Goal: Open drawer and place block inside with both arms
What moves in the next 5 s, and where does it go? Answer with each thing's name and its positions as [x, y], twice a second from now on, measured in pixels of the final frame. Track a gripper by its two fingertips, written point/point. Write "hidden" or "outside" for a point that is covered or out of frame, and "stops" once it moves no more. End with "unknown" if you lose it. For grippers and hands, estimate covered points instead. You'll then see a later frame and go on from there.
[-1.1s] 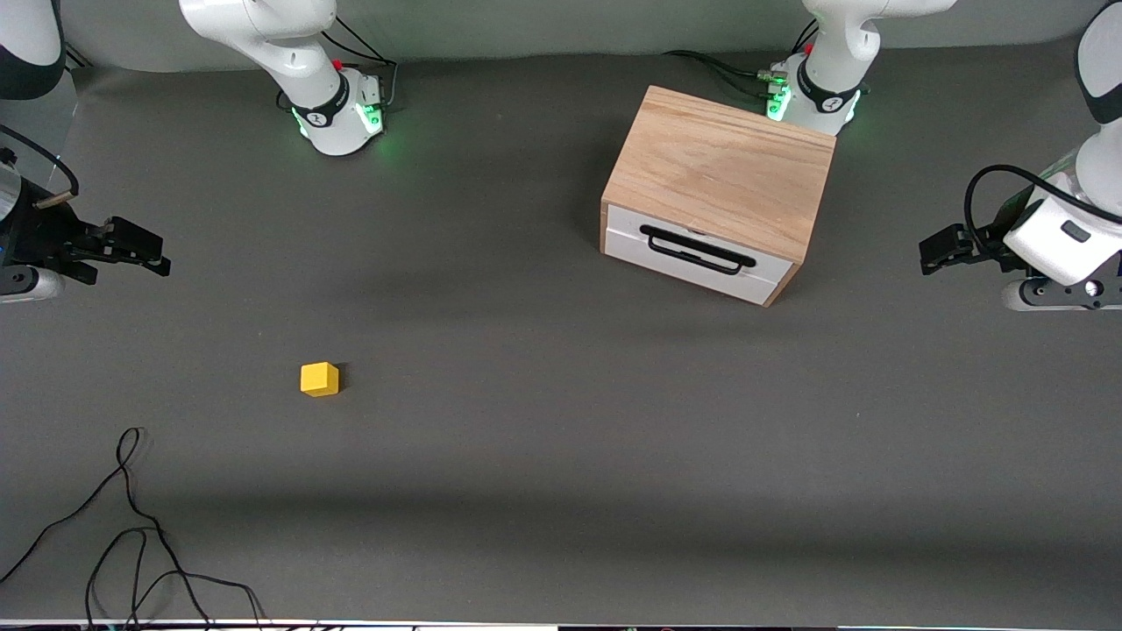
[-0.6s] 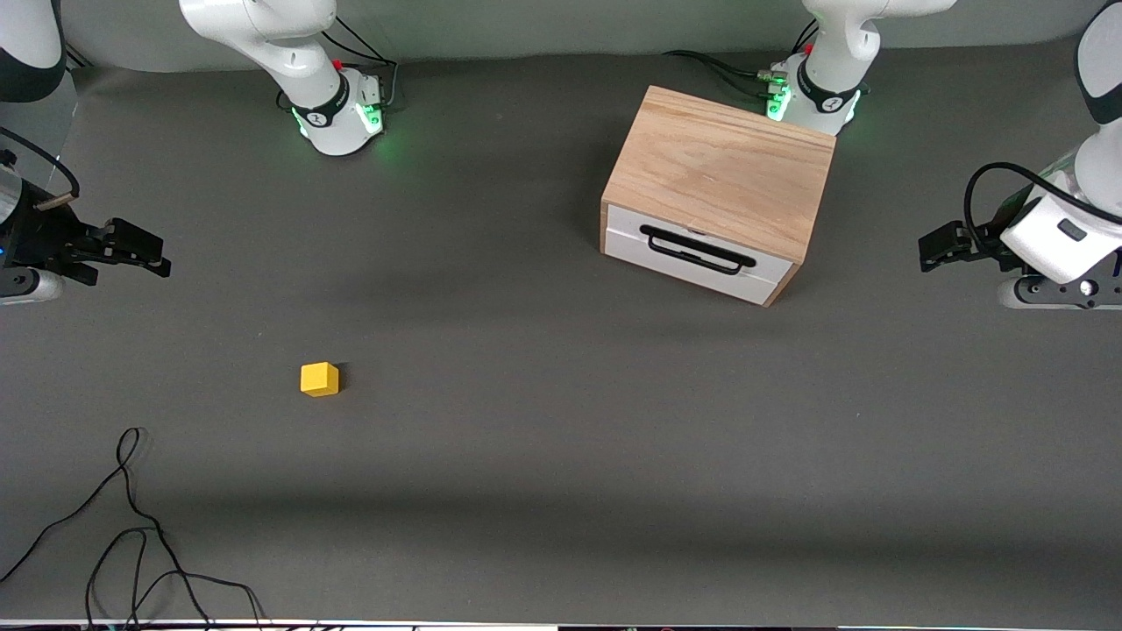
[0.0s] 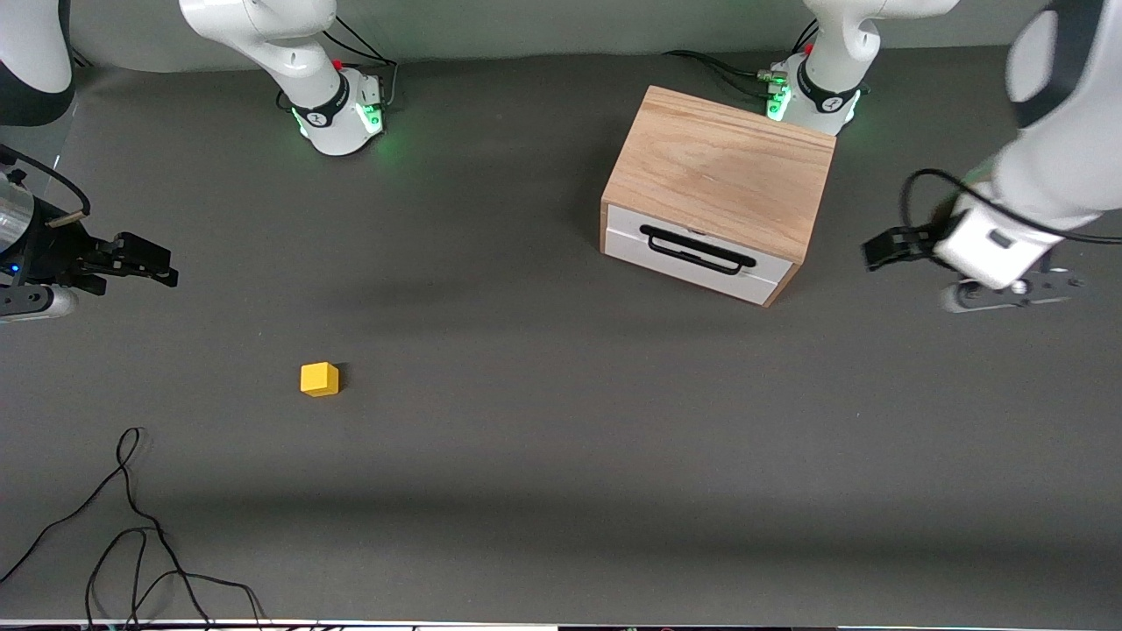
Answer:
white-fronted wooden drawer: [712, 210] [712, 210] [712, 210] [712, 210] [712, 210] [712, 210] [712, 211] [711, 213] [709, 219] [701, 236] [693, 256]
robot's left gripper: [874, 264]/[942, 256] [748, 267]/[798, 229] [694, 256]/[727, 206] [695, 264]/[721, 212] [687, 293]/[705, 242] [683, 306]/[698, 257] [684, 304]/[700, 257] [682, 307]/[697, 260] [678, 318]/[693, 271] [666, 342]/[682, 295] [655, 371]/[671, 323]
robot's right gripper: [107, 288]/[173, 280] [109, 290]/[174, 282] [146, 330]/[207, 323] [219, 371]/[271, 364] [259, 364]/[310, 354] [271, 361]/[318, 352] [269, 368]/[315, 362] [281, 380]/[326, 375] [294, 382]/[337, 377] [296, 386]/[339, 380] [306, 387]/[333, 383]

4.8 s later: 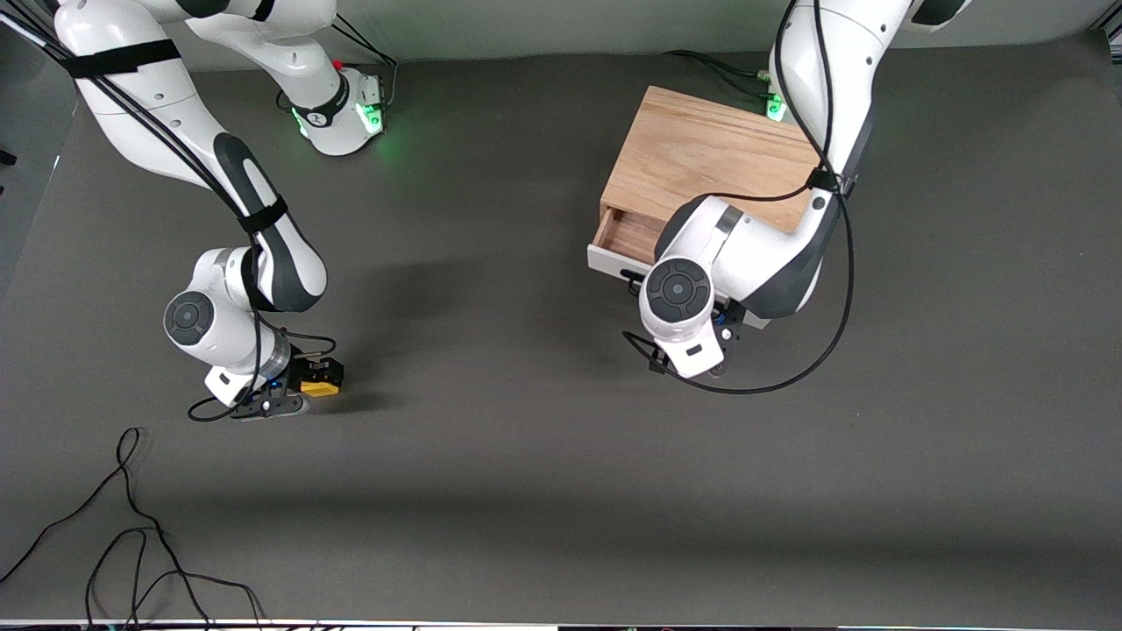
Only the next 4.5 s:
yellow block: [319, 380] [297, 375] [282, 367] [398, 318] [514, 270] [628, 230] [651, 254] [655, 255] [654, 260] [652, 265]
white-fronted wooden drawer: [696, 247] [688, 268] [680, 287] stops
robot's left gripper: [662, 354]/[677, 307] [649, 390]/[665, 342] [643, 408]/[659, 358] [756, 368]/[790, 316] [868, 305]/[927, 270] [904, 258]/[971, 241] [912, 240]/[984, 241] [924, 244]/[996, 247] [929, 260]/[1003, 263] [922, 261]/[996, 265]
robot's right gripper: [298, 387]/[337, 382] [304, 385]/[330, 381] [263, 378]/[292, 373] [264, 356]/[297, 355] [436, 280]/[470, 285] [602, 248]/[635, 251] [625, 264]/[654, 269] [635, 257]/[664, 262] [626, 251]/[676, 261] [493, 288]/[552, 305]

